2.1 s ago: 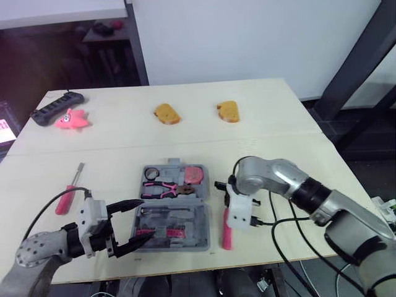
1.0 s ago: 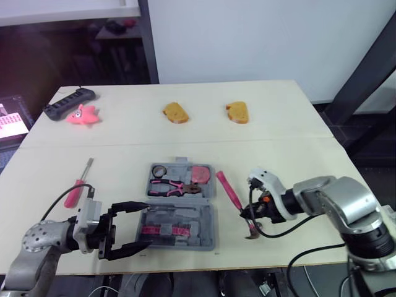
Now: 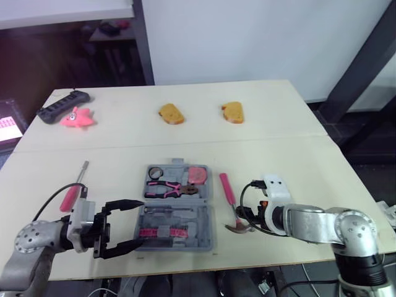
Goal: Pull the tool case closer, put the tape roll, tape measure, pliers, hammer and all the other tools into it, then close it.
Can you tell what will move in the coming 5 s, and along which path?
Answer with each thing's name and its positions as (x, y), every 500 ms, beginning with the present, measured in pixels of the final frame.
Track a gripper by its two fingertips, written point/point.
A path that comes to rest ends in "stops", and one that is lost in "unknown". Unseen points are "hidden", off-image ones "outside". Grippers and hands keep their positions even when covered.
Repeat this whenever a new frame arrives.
pink-handled hammer: (232, 202) (233, 203) (233, 203) (227, 187) (200, 181) (174, 209) (173, 218) (175, 216) (174, 217) (173, 222) (169, 223)
pink-handled screwdriver: (74, 187) (73, 187) (72, 188) (71, 189) (69, 190) (69, 190) (68, 190) (69, 190) (68, 190) stops
left gripper: (144, 203)/(145, 241) (144, 201)/(145, 238) (143, 199)/(144, 236) (136, 195)/(138, 228) (113, 199)/(119, 229) (97, 212)/(101, 243) (97, 212)/(99, 245) (99, 214)/(102, 247) (103, 216)/(105, 248) stops
right gripper: (236, 209)/(238, 214) (235, 208)/(239, 211) (234, 208)/(239, 208) (229, 194)/(234, 191) (208, 186)/(210, 185) (186, 207)/(186, 213) (185, 216)/(185, 221) (186, 213)/(186, 219) (183, 214)/(183, 219) (180, 218)/(180, 224) (177, 220)/(177, 226)

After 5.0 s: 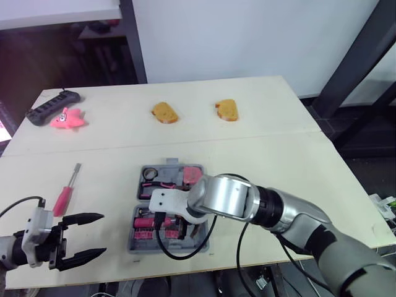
pink-handled screwdriver: (66, 191) (64, 192) (64, 192) (64, 192) (64, 192) (65, 195) (67, 196) (67, 192) (72, 189) stops
left gripper: (105, 215)/(107, 249) (105, 215)/(107, 249) (105, 215)/(108, 247) (106, 214)/(108, 246) (105, 214)/(108, 246) (105, 214)/(108, 245) (105, 212)/(109, 244) (93, 209)/(99, 238) (35, 215)/(51, 236) (10, 221)/(30, 237) (37, 209)/(53, 218)
right gripper: (177, 220)/(177, 226) (179, 217)/(180, 230) (175, 218)/(176, 228) (171, 220)/(171, 226) (167, 220)/(167, 225) (167, 222)/(167, 227) (167, 218)/(168, 222) (193, 196)/(192, 203) (300, 199)/(285, 219) (317, 211)/(301, 232) (282, 198)/(269, 222)

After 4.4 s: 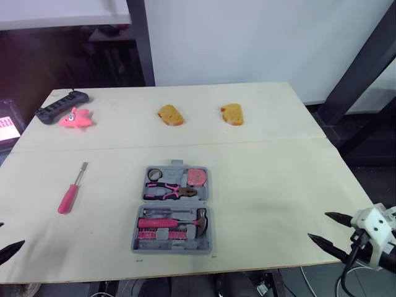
pink-handled screwdriver: (72, 189) (73, 188) (74, 187) (76, 186) (83, 182) (89, 177) (142, 229) (168, 237) (171, 235) (171, 237) (175, 241)
left gripper: (4, 223)/(25, 241) (32, 211)/(48, 222) (59, 199)/(71, 204) (82, 188)/(90, 188) (85, 183)/(93, 183) (89, 177)/(95, 179) (140, 224)/(144, 235) (163, 231)/(165, 243) (165, 230)/(166, 241) (166, 231)/(166, 242) (170, 235)/(170, 246)
right gripper: (324, 213)/(308, 234) (289, 200)/(275, 224) (254, 187)/(243, 215) (226, 177)/(217, 207) (227, 178)/(217, 208) (228, 180)/(217, 208) (225, 182)/(216, 213) (222, 187)/(215, 223) (220, 188)/(212, 225) (218, 190)/(209, 226) (217, 196)/(208, 233)

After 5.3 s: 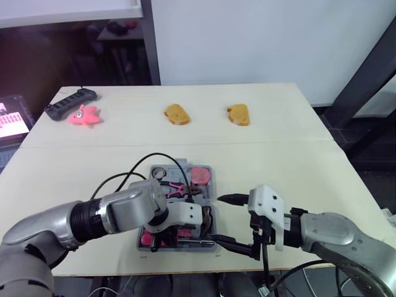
pink-handled hammer: (177, 220) (177, 220) (177, 220) (178, 220) (177, 220) (179, 219) (179, 219) (177, 220) (178, 220) (178, 222) (176, 230)
pink-handled screwdriver: (177, 241) (177, 240) (177, 240) (177, 241) (177, 241) (179, 241) (179, 241) (177, 241) (177, 242) (177, 244) (176, 254)
grey tool case: (179, 207) (179, 207) (179, 207) (179, 207) (179, 207) (181, 206) (181, 206) (179, 207) (179, 207) (179, 208) (178, 216)
left gripper: (172, 235)/(172, 246) (172, 235)/(172, 246) (172, 234)/(172, 246) (171, 230)/(171, 246) (170, 218)/(169, 233) (180, 219)/(180, 233) (179, 234)/(179, 241) (176, 235)/(177, 238) (159, 216)/(159, 220) (142, 200)/(142, 203) (145, 209)/(145, 211)
right gripper: (217, 199)/(207, 236) (216, 198)/(207, 234) (216, 198)/(207, 234) (216, 199)/(207, 235) (215, 200)/(207, 237) (216, 200)/(208, 235) (219, 199)/(209, 234) (220, 200)/(211, 234) (224, 201)/(219, 220) (226, 203)/(226, 206) (216, 208)/(216, 212)

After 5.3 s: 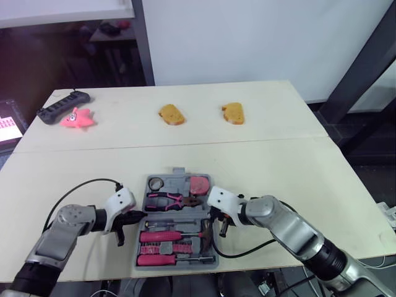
grey tool case: (178, 221) (177, 225) (177, 226) (178, 225) (178, 225) (178, 225) (176, 225) (174, 224) (173, 228) (175, 246) (176, 246)
left gripper: (147, 213)/(147, 216) (146, 218)/(145, 221) (130, 216)/(129, 218) (144, 237)/(144, 240) (159, 246)/(159, 249) (161, 246)/(161, 249) (153, 244)/(153, 247) (141, 240)/(141, 243) (126, 234)/(126, 236) (107, 219)/(107, 221) (106, 213)/(106, 215)
right gripper: (210, 211)/(210, 215) (209, 213)/(209, 217) (218, 210)/(218, 214) (218, 210)/(218, 213) (218, 202)/(214, 210) (204, 197)/(205, 203) (196, 193)/(200, 196) (192, 188)/(197, 191) (196, 190)/(200, 199) (225, 210)/(225, 247) (251, 200)/(246, 237)

